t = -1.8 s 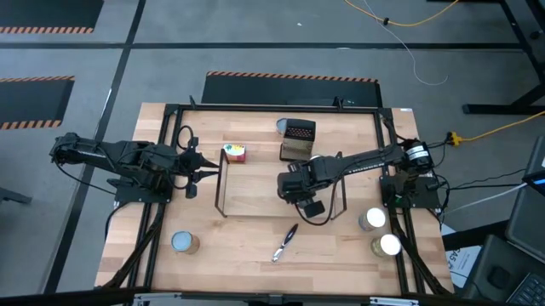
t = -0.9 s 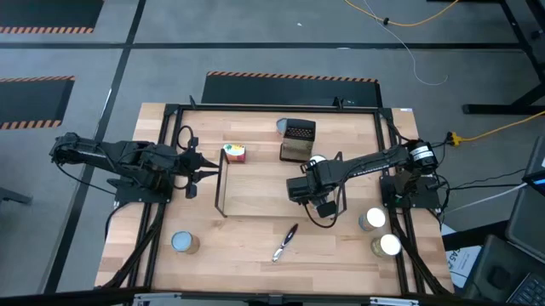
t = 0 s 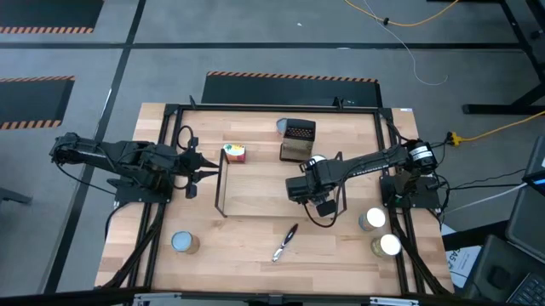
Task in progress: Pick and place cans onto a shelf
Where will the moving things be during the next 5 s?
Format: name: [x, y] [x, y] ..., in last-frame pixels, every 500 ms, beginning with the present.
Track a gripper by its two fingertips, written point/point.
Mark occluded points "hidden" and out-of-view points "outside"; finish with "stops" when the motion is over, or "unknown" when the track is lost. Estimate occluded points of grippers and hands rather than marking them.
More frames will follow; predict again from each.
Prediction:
robot's left gripper: [220, 168]/[220, 172] [220, 168]/[220, 172] [220, 168]/[220, 172] [224, 167]/[224, 172] [221, 188]/[221, 192] [223, 212]/[223, 215] [193, 238]/[196, 241] [186, 253]/[189, 255] [187, 241]/[194, 244] stops
robot's right gripper: [315, 191]/[313, 187] [316, 190]/[314, 184] [324, 194]/[324, 187] [323, 195]/[323, 189] [302, 196]/[301, 189] [290, 195]/[287, 189] [290, 191]/[288, 185] stops

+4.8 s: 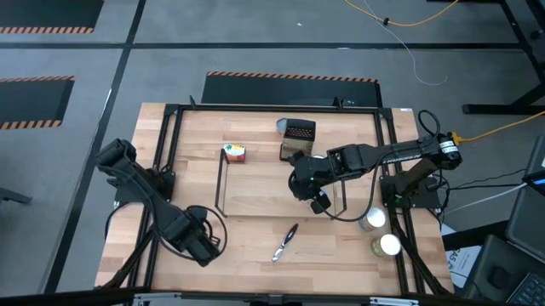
robot's left gripper: [188, 240]/[195, 243] [188, 239]/[193, 242] [190, 240]/[190, 240] [189, 240]/[189, 240] [218, 244]/[218, 244] [272, 217]/[272, 217] [288, 198]/[288, 198] [285, 201]/[285, 201] stops
robot's right gripper: [293, 191]/[290, 185] [297, 190]/[294, 184] [312, 185]/[309, 179] [315, 185]/[313, 178] [315, 185]/[313, 178] [315, 185]/[313, 179] [317, 185]/[315, 179] [317, 186]/[314, 179] [320, 187]/[317, 181] [333, 188]/[331, 182] [333, 188]/[331, 182]

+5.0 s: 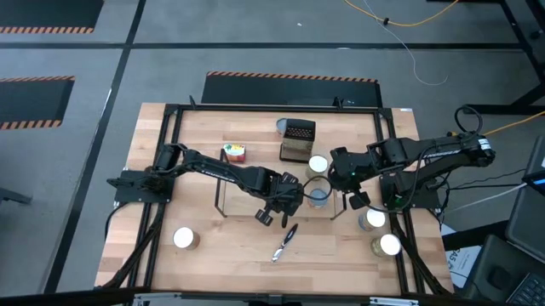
tall red and yellow can: [187, 240] [187, 240] [187, 240] hidden hidden hidden hidden hidden [202, 258] [231, 263] [276, 242]
robot's left gripper: [285, 204]/[284, 205] [287, 204]/[286, 205] [265, 211]/[265, 212] [223, 215]/[223, 215] [190, 228]/[193, 232] [189, 240]/[192, 244] [186, 244]/[188, 248] [186, 244]/[187, 245] [192, 251]/[192, 252] [224, 267]/[224, 267] [273, 244]/[273, 244]

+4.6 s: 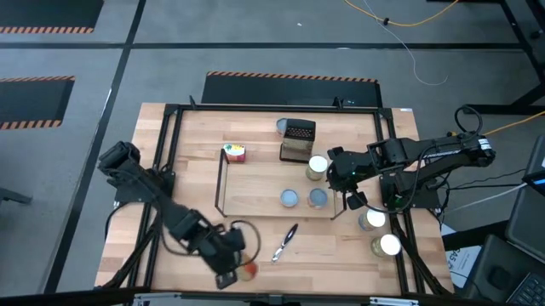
tall red and yellow can: [244, 266] [287, 233] [305, 190] [308, 157] [300, 151] [291, 160] [286, 170] stops
robot's left gripper: [238, 265]/[238, 265] [279, 232]/[279, 232] [293, 191]/[293, 191] [295, 158]/[295, 158] [292, 153]/[292, 153] [282, 166]/[282, 166] [281, 174]/[281, 174] [281, 173]/[281, 173] [282, 172]/[282, 173] [284, 170]/[284, 171] [274, 147]/[274, 147]
robot's right gripper: [329, 188]/[326, 182] [336, 183]/[334, 177] [342, 179]/[341, 172] [347, 175]/[346, 168] [349, 171]/[348, 165] [345, 174]/[344, 168] [337, 179]/[337, 173] [337, 180]/[336, 174] [337, 180]/[336, 174] [337, 180]/[336, 174] [330, 181]/[330, 174]

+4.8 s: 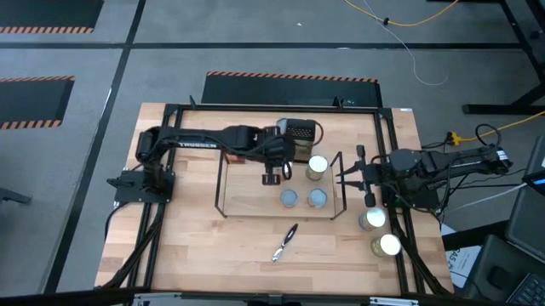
robot's left gripper: [282, 158]/[282, 158] [267, 145]/[267, 145] [269, 154]/[269, 154] [274, 162]/[274, 162] [276, 169]/[276, 169] [279, 168]/[279, 168] [275, 152]/[275, 153] [240, 130]/[240, 131] [222, 137]/[223, 138] [216, 129]/[220, 133] [218, 143]/[221, 145]
robot's right gripper: [336, 182]/[335, 176] [319, 183]/[318, 176] [296, 180]/[296, 174] [289, 177]/[289, 172] [290, 169]/[290, 163] [290, 168]/[290, 162] [293, 164]/[293, 158] [299, 160]/[299, 155] stops

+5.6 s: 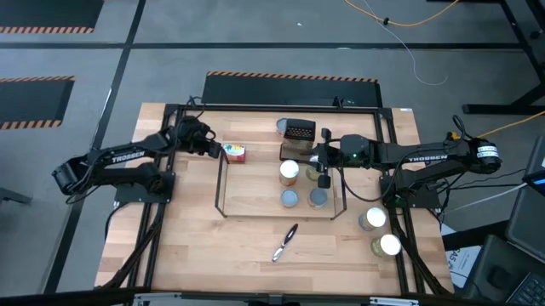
colourful rectangular tin: [234, 153] [234, 153] [235, 150] [236, 146] [236, 142] [235, 134] [244, 125] [253, 148] [262, 170] [267, 184] hidden
robot's left gripper: [220, 148]/[224, 149] [222, 149]/[225, 150] [227, 151]/[230, 152] [230, 150]/[232, 151] [230, 149]/[231, 149] [232, 145]/[232, 145] [240, 127]/[240, 127] [242, 133]/[242, 133] [254, 176]/[254, 176] [248, 194]/[248, 194] [237, 202]/[237, 202]

